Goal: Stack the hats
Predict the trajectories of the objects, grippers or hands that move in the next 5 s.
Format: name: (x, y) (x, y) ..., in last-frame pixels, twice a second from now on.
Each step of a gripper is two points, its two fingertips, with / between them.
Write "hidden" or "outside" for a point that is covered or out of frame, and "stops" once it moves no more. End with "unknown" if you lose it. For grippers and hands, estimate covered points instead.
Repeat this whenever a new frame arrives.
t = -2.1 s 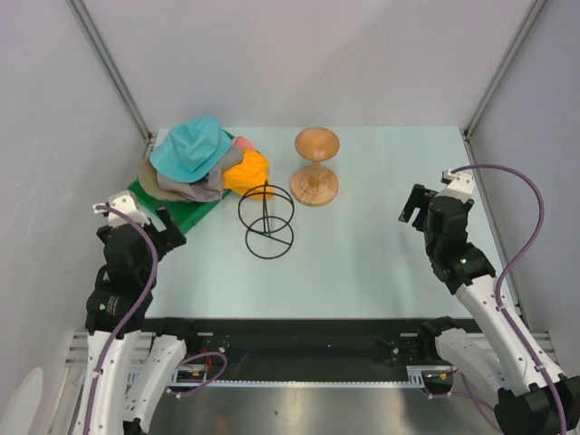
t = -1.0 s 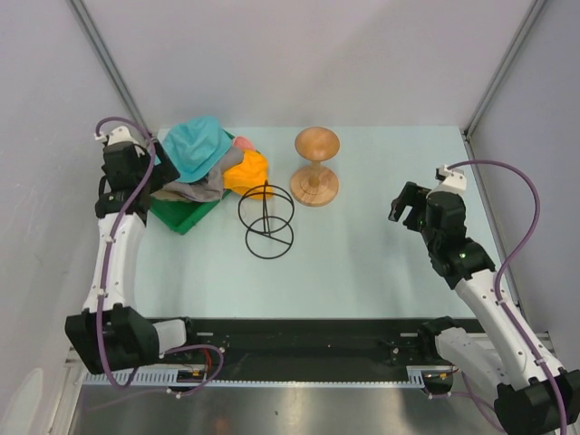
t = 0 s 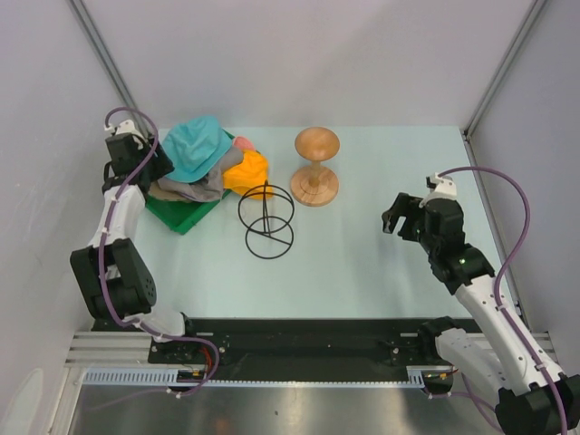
teal bucket hat: (190, 150) (191, 150) (186, 145) (199, 140) (233, 137) (280, 144) (281, 185) (265, 210) (262, 215) (258, 214) (256, 213)
robot's left gripper: (151, 171)/(170, 162) (159, 162)/(159, 162) (157, 152)/(157, 152) (182, 139)/(182, 139) (223, 118)/(223, 118) (292, 129)/(292, 129) (253, 183)/(253, 183) (233, 223)/(233, 223) (235, 220)/(235, 220) (218, 208)/(218, 208) (220, 203)/(220, 203)
robot's right gripper: (384, 214)/(411, 219) (381, 217)/(408, 221) (379, 215)/(406, 219) (377, 215)/(404, 218) (382, 216)/(410, 220) (390, 220)/(419, 223) (388, 221)/(416, 225) (371, 222)/(399, 223) (338, 221)/(365, 217) (293, 223)/(316, 210) (282, 222)/(302, 210)

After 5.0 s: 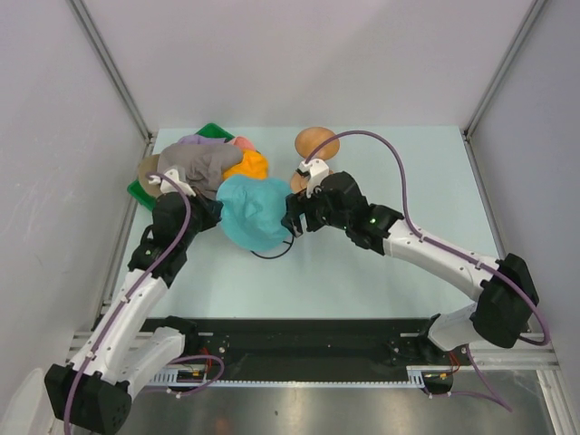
teal bucket hat: (256, 213) (256, 215) (267, 217) stops
grey bucket hat: (199, 172) (199, 172) (199, 172) (199, 172) (199, 172) (199, 172) (199, 172) (200, 172) (196, 168) (188, 152) (232, 153)
robot's left gripper: (220, 203)/(220, 203) (218, 204)/(218, 204) (220, 211)/(220, 211) (222, 223)/(222, 223) (214, 234)/(228, 228) (153, 204)/(186, 190) (157, 200)/(189, 191) (148, 184)/(179, 176) (165, 173)/(165, 173) (154, 133)/(154, 133) (210, 137)/(210, 137)
robot's right gripper: (282, 222)/(303, 209) (283, 213)/(286, 211) (283, 195)/(283, 195) (275, 189)/(276, 189) (263, 200)/(286, 185) (286, 188)/(313, 174) (314, 198)/(341, 188) (315, 196)/(343, 188) (309, 197)/(337, 188) (306, 191)/(332, 182) (286, 164)/(305, 140)

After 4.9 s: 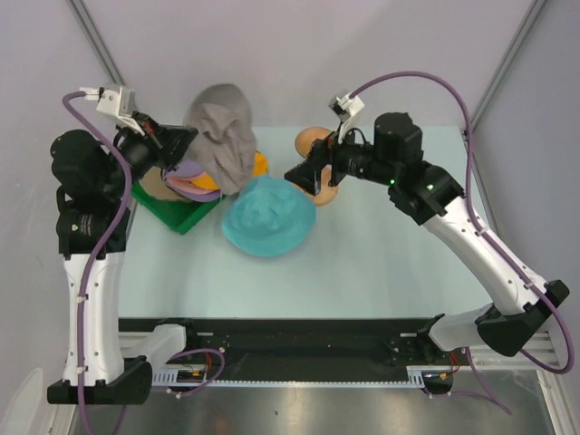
grey bucket hat: (221, 139) (259, 187) (271, 211) (267, 218) (266, 219) (272, 209) (273, 208) (272, 209) (271, 210) stops
robot's left gripper: (195, 128)/(195, 128) (228, 174)/(228, 174) (230, 191)/(230, 191) (230, 206)/(230, 206) (236, 193)/(236, 193) (241, 178)/(241, 178) (244, 178)/(244, 178) (246, 177)/(246, 177) (248, 179)/(248, 179) (246, 200)/(246, 200) (244, 207)/(244, 207)
robot's right gripper: (286, 174)/(308, 155) (293, 166)/(308, 133) (298, 176)/(302, 159) (290, 204)/(290, 204) (291, 189)/(291, 189) (294, 179)/(294, 179) (297, 179)/(297, 179) (299, 180)/(299, 180) (301, 185)/(301, 185) (302, 203)/(302, 203) (303, 208)/(304, 208)

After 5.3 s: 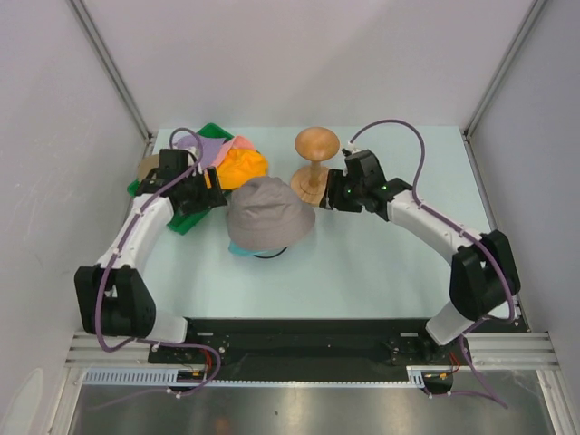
teal bucket hat: (269, 217) (269, 217) (268, 218) (267, 219) (267, 225) (267, 230) stops
robot's left gripper: (203, 209)/(226, 203) (193, 213)/(221, 204) (208, 240)/(232, 229) (209, 240)/(232, 229) (208, 235)/(231, 225) (221, 226)/(238, 217) (219, 233)/(232, 224) (224, 227)/(231, 221) (227, 222)/(227, 222) (230, 229)/(230, 229) (231, 229)/(231, 229)
robot's right gripper: (321, 205)/(336, 206) (318, 209)/(335, 209) (296, 228)/(313, 231) (296, 228)/(305, 231) (303, 225)/(304, 225) (301, 224)/(303, 224) (302, 224)/(304, 224) (304, 225)/(306, 225) (304, 226)/(308, 226) (305, 230)/(316, 230) (301, 230)/(313, 229)

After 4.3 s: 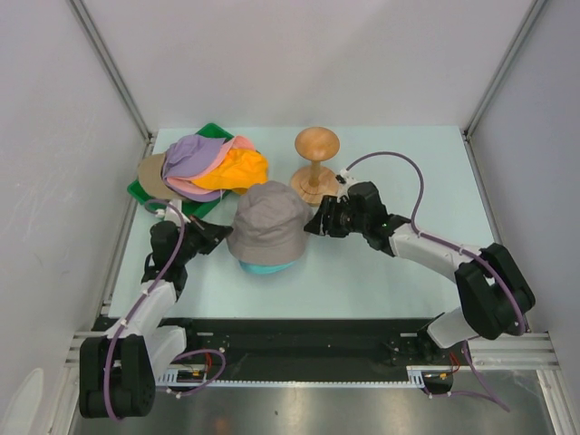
robot's left gripper: (230, 228)/(230, 228) (231, 229)/(231, 229) (231, 230)/(231, 230) (231, 230)/(231, 230) (233, 238)/(233, 238) (245, 245)/(245, 245) (226, 262)/(248, 250) (199, 234)/(224, 219) (165, 194)/(193, 177) (180, 179)/(210, 170) (212, 152)/(237, 152)
robot's right gripper: (305, 228)/(316, 229) (303, 228)/(313, 227) (301, 231)/(313, 231) (301, 232)/(310, 231) (305, 234)/(306, 234) (310, 237)/(313, 237) (308, 228)/(323, 224) (282, 254)/(296, 248) (287, 249)/(305, 238) (326, 212)/(348, 208) (335, 205)/(356, 205)

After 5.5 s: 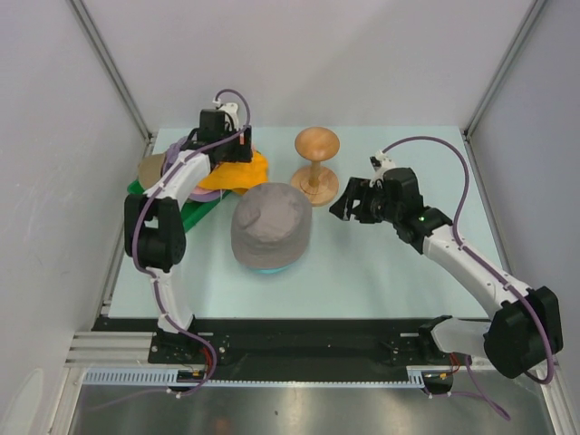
orange bucket hat: (234, 170) (236, 169) (232, 155) (226, 136) (238, 144) (245, 154) (248, 162) (257, 157) (271, 200) (269, 217) (269, 222)
robot's left gripper: (229, 154)/(252, 155) (241, 166)/(244, 166) (231, 136)/(231, 136) (217, 111)/(217, 111) (216, 115)/(216, 115) (221, 136)/(221, 136) (221, 145)/(221, 145) (236, 140)/(236, 140) (251, 200)/(251, 200) (253, 219)/(253, 219) (248, 234)/(248, 234)
robot's right gripper: (331, 208)/(352, 210) (329, 204)/(350, 206) (332, 202)/(352, 202) (328, 194)/(348, 191) (292, 188)/(312, 176) (272, 189)/(296, 171) (279, 172)/(295, 160) (295, 166)/(295, 166) (310, 204)/(316, 199) (314, 246)/(339, 231) (307, 231)/(326, 225)

